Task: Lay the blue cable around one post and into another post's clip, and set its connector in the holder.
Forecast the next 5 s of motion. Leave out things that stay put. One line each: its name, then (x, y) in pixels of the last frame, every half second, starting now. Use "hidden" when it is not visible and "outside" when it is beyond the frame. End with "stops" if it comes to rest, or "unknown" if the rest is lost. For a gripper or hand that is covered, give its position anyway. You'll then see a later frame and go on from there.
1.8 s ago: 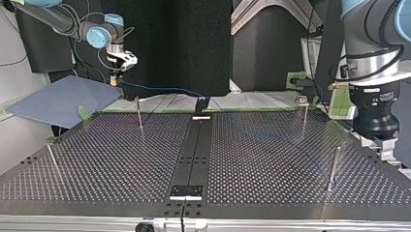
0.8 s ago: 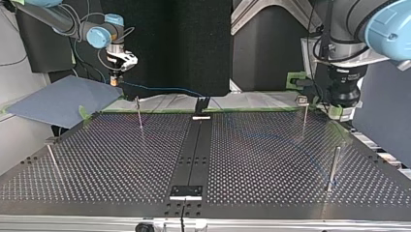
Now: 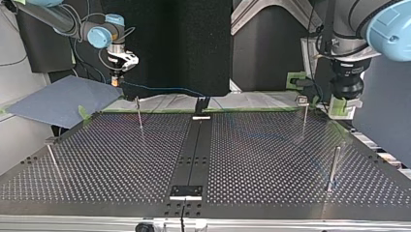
robot's left gripper: (343, 103) (348, 101) (346, 101) (325, 97) (290, 89) (261, 73) (246, 78) (224, 80) (196, 84) (172, 85) (163, 74)

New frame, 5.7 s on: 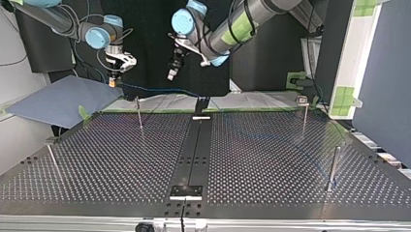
robot's left gripper: (172, 76) (179, 70) (183, 69) (188, 67) (182, 76) (183, 81) (184, 83) (183, 84) (182, 81) (172, 86) (176, 82)

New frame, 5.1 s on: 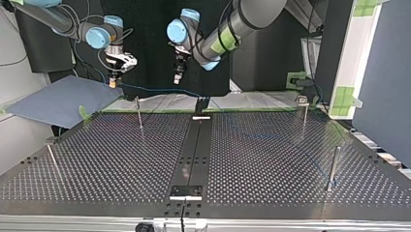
robot's left gripper: (177, 80) (176, 83) (175, 87) (176, 91) (175, 91) (176, 91) (172, 89) (167, 89) (163, 90) (157, 93) (151, 92)
robot's right gripper: (115, 83) (116, 83) (116, 82) (116, 82) (116, 83) (115, 83) (115, 83) (112, 83) (107, 84) (102, 88) (99, 91)

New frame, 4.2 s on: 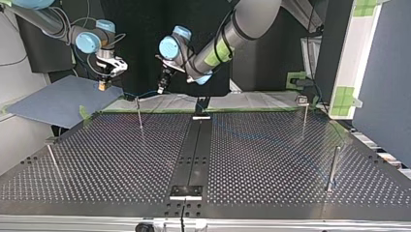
robot's left gripper: (160, 92) (154, 93) (149, 91) (146, 87) (145, 86) (146, 89) (150, 89) (151, 96) (152, 94) (153, 98) (153, 102)
robot's right gripper: (105, 86) (100, 89) (98, 92) (91, 92) (85, 93) (90, 95) (92, 95) (90, 95) (92, 96) (92, 96) (97, 94)

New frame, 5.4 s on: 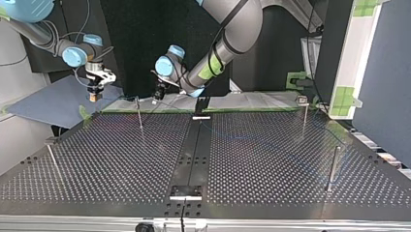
robot's left gripper: (153, 103) (154, 103) (155, 103) (157, 102) (151, 97) (153, 84) (150, 87) (149, 86) (149, 86) (153, 87) (156, 93)

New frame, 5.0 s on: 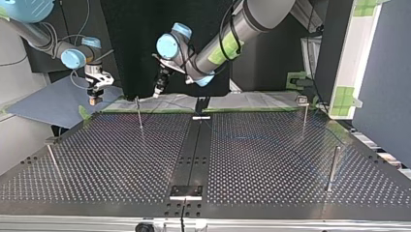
robot's left gripper: (156, 93) (163, 101) (168, 104) (178, 104) (187, 97) (197, 89) (206, 76) (216, 63) (226, 49) (235, 36) (236, 34)
robot's right gripper: (96, 101) (97, 101) (98, 101) (99, 102) (99, 102) (100, 102) (98, 102) (90, 107) (89, 116) (94, 122) (90, 121)

